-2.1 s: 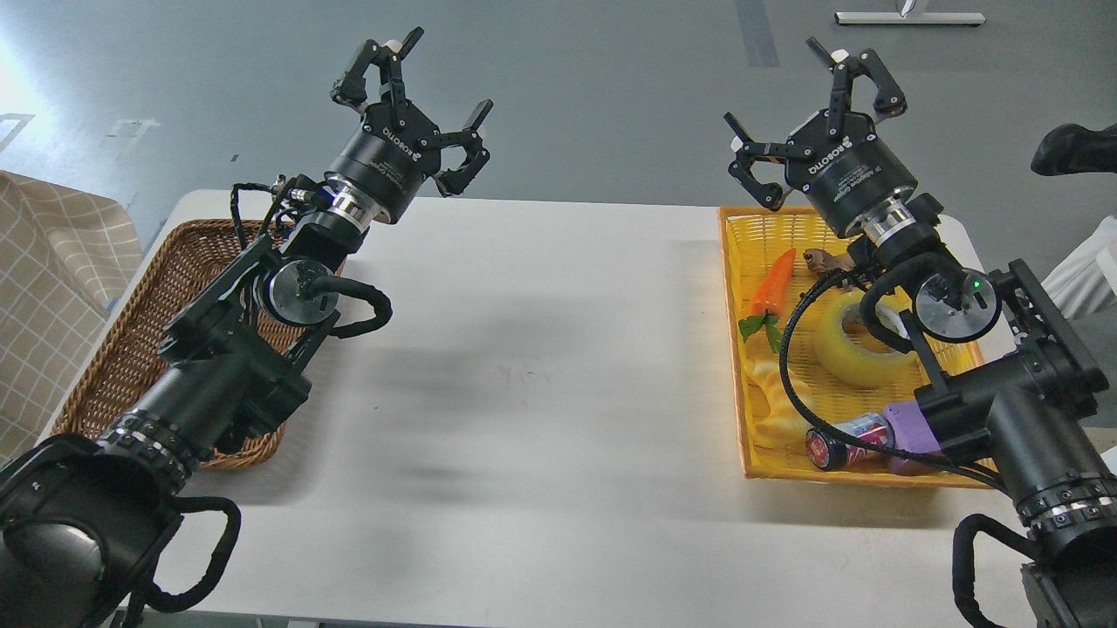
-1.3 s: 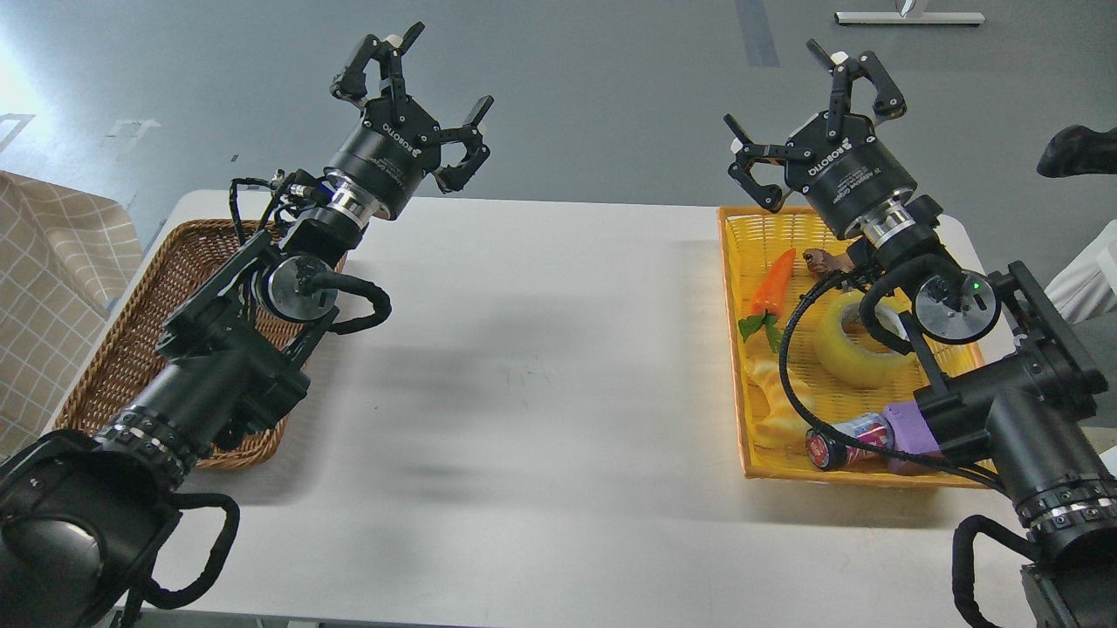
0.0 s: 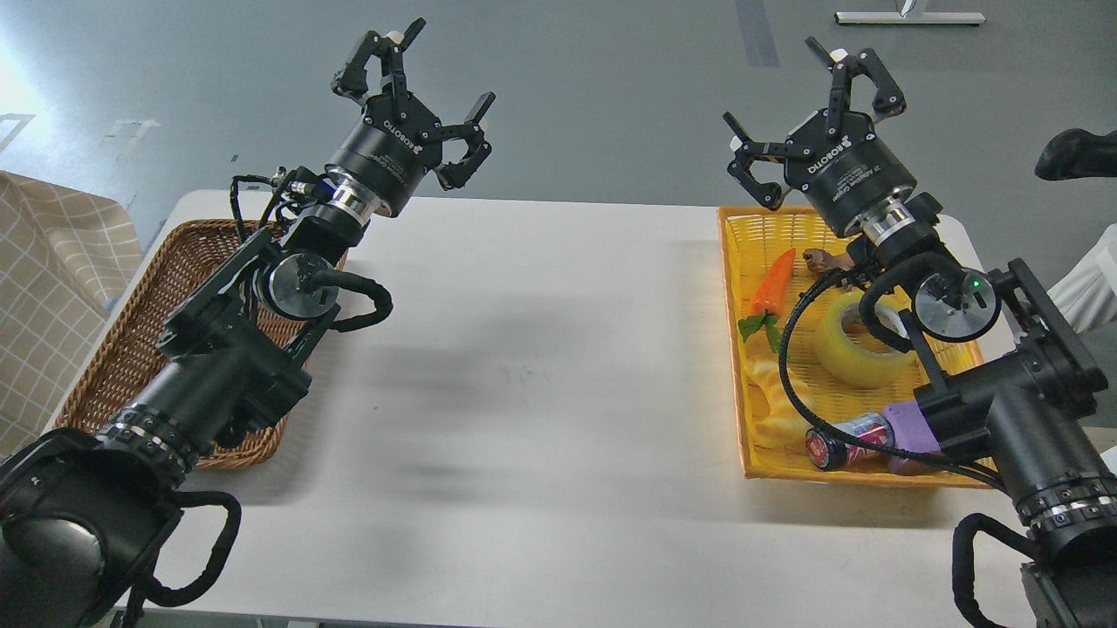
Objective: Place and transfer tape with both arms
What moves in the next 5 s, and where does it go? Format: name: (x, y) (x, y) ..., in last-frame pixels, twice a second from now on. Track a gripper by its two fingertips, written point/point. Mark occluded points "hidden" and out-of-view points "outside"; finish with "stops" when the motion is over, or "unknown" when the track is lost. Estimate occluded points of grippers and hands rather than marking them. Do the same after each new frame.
robot's right gripper: (811, 41)/(734, 108) (811, 40)/(734, 107) (810, 35)/(732, 103) (810, 29)/(732, 99) (784, 46)/(717, 122) (735, 103)/(703, 183) (751, 111)/(757, 184) (806, 103)/(832, 164) (845, 123)/(881, 176) (869, 144)/(924, 178) (873, 170)/(935, 192)

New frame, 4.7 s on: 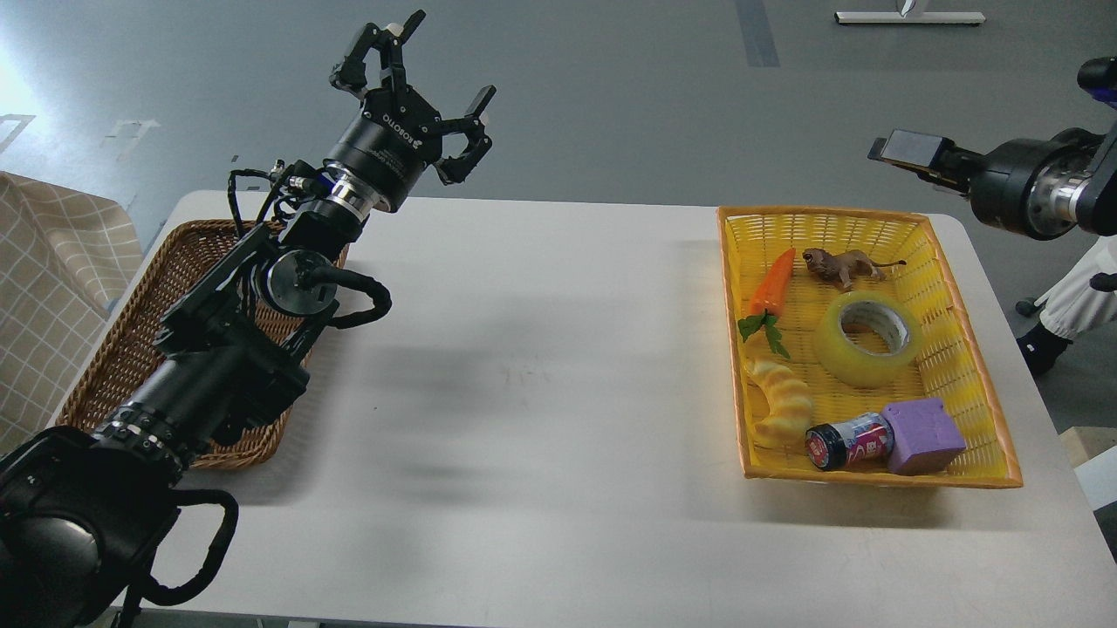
yellow tape roll: (867, 338) (867, 338) (867, 338) (867, 338) (867, 338) (867, 338) (865, 338) (859, 334) (846, 297) (783, 222) (657, 244)
robot's right gripper: (875, 152)/(934, 181) (859, 189)/(923, 206) (859, 255)/(928, 260) (871, 287)/(941, 286) (889, 318)/(956, 316) (888, 326)/(941, 326) (873, 331)/(907, 331) (891, 330)/(891, 330) (879, 289)/(879, 289) (832, 191)/(832, 191) (659, 221)/(659, 221)

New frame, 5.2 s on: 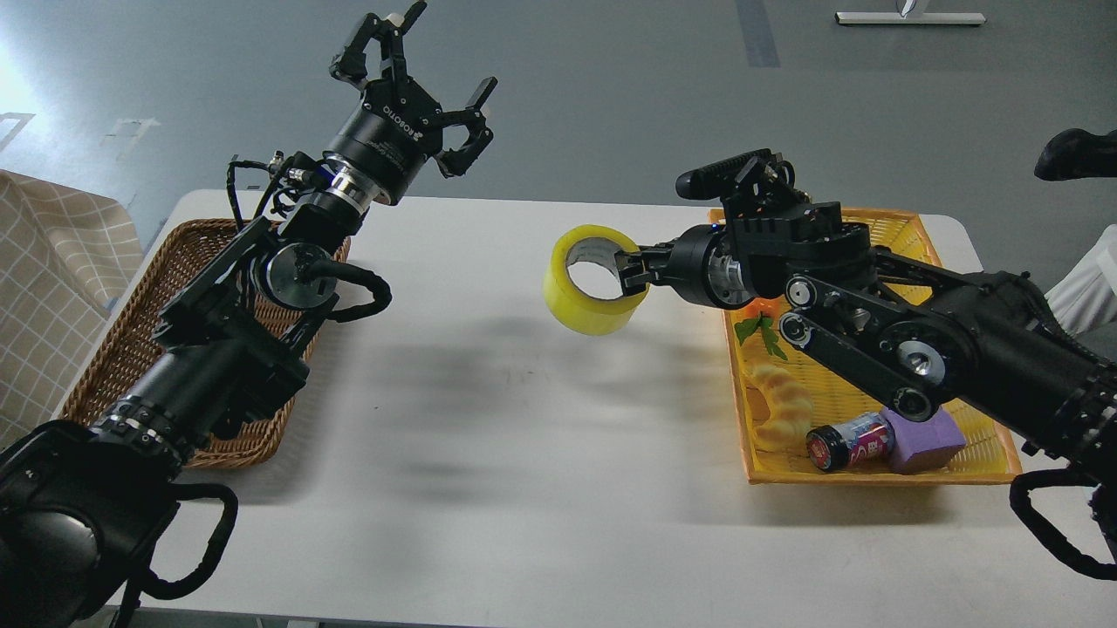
yellow tape roll: (595, 279) (573, 326) (584, 349) (583, 358) stops
robot's left gripper: (419, 8)/(486, 77) (419, 7)/(486, 76) (421, 8)/(488, 76) (422, 9)/(488, 77) (421, 7)/(488, 76) (424, 7)/(490, 76) (422, 9)/(488, 78) (424, 13)/(488, 82) (423, 16)/(486, 85) (421, 32)/(484, 99) (406, 31)/(468, 99)
robot's right gripper: (625, 260)/(625, 260) (599, 310)/(599, 310) (609, 331)/(609, 331) (602, 344)/(615, 339) (582, 351)/(635, 329) (590, 313)/(649, 293) (649, 211)/(712, 212) (737, 125)/(787, 160) (863, 37)/(852, 117) (949, 8)/(868, 92) outside/(837, 64)

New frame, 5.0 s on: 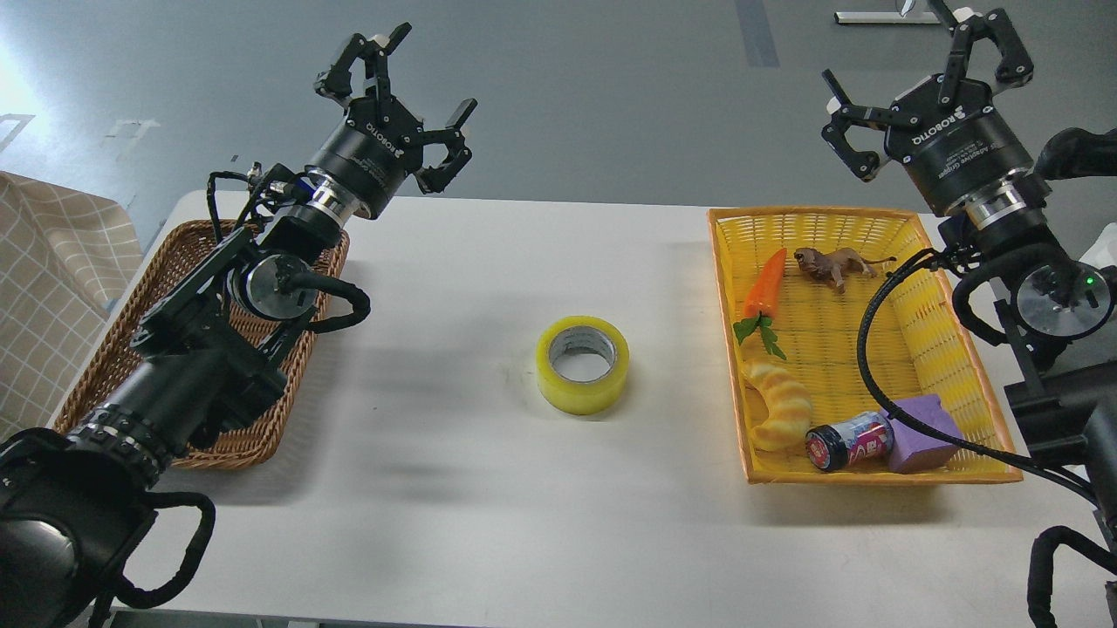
robot's left gripper: (405, 30)/(467, 99) outside/(424, 76) (445, 5)/(444, 73) (537, 113)/(488, 118) (545, 228)/(486, 196) (576, 280)/(520, 241) (589, 315)/(535, 279) (594, 328)/(539, 294) (589, 346)/(538, 314) (578, 350)/(535, 323) (555, 340)/(555, 340)
robot's right gripper: outside/(836, 65) (917, 18)/(821, 82) (935, 58)/(839, 114) (950, 95)/(856, 144) (950, 115)/(858, 162) (949, 123)/(857, 169) (948, 127)/(857, 173) (947, 130)/(857, 176) (947, 132)/(857, 178) stops

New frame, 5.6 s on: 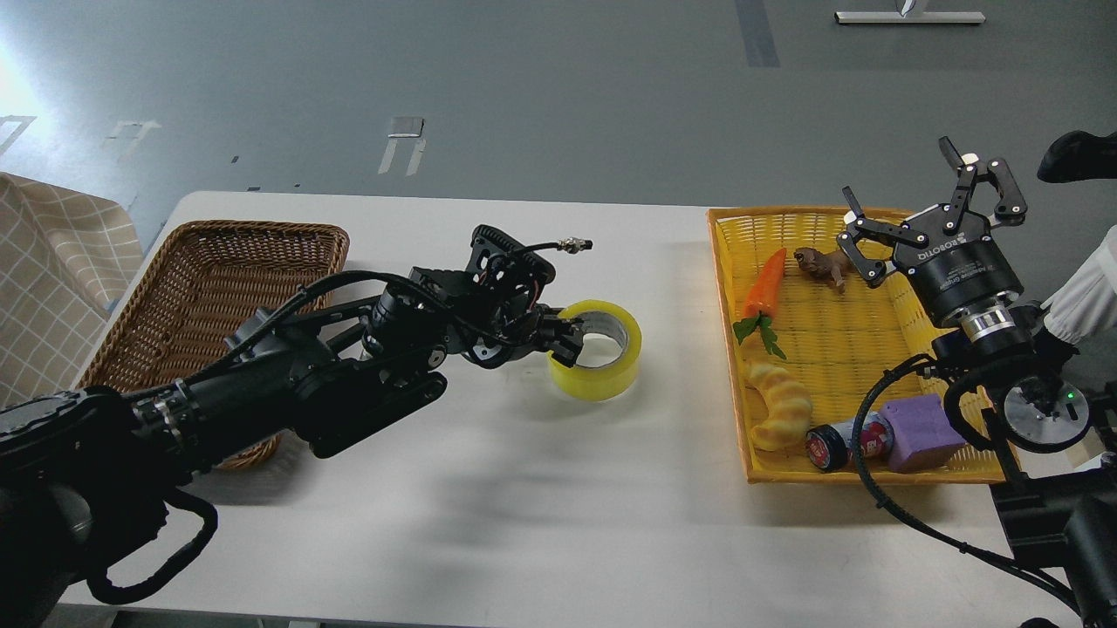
yellow tape roll: (593, 349) (513, 225) (347, 192) (240, 254) (223, 315) (215, 335) (215, 341) (221, 344) stops
robot's left gripper: (574, 322)/(574, 322) (477, 193)/(477, 193) (304, 159)/(304, 159) (202, 236)/(202, 236) (190, 306)/(190, 306) (180, 315)/(180, 315) (184, 324)/(182, 324) (213, 318)/(155, 310) (233, 81)/(183, 103) outside outside
robot's right gripper: (944, 141)/(855, 184) (943, 137)/(852, 181) (931, 138)/(842, 181) (917, 138)/(829, 181) (916, 140)/(828, 183) (915, 143)/(827, 186) (914, 145)/(827, 188) (914, 145)/(827, 188) (915, 141)/(827, 185) (919, 102)/(827, 151) (924, 55)/(831, 111)

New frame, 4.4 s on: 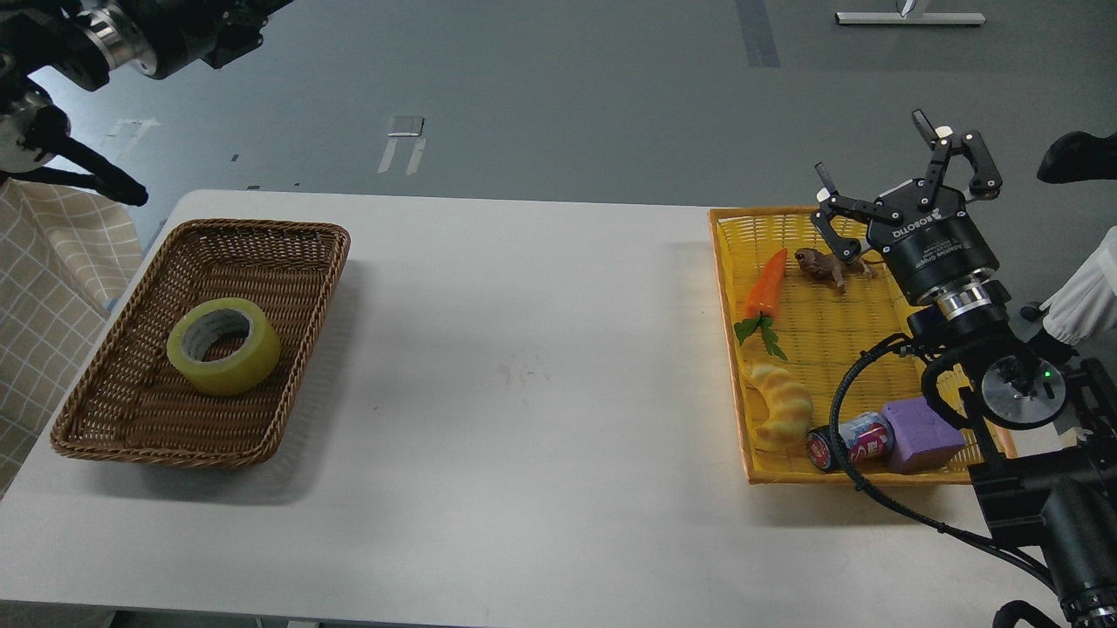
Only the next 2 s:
robot's left gripper: outside outside outside/(432, 13) outside/(481, 45) outside/(493, 50)
robot's right gripper: (917, 111)/(827, 159) (928, 58)/(833, 113) (865, 17)/(783, 85) (805, 2)/(730, 75) (783, 10)/(708, 82)

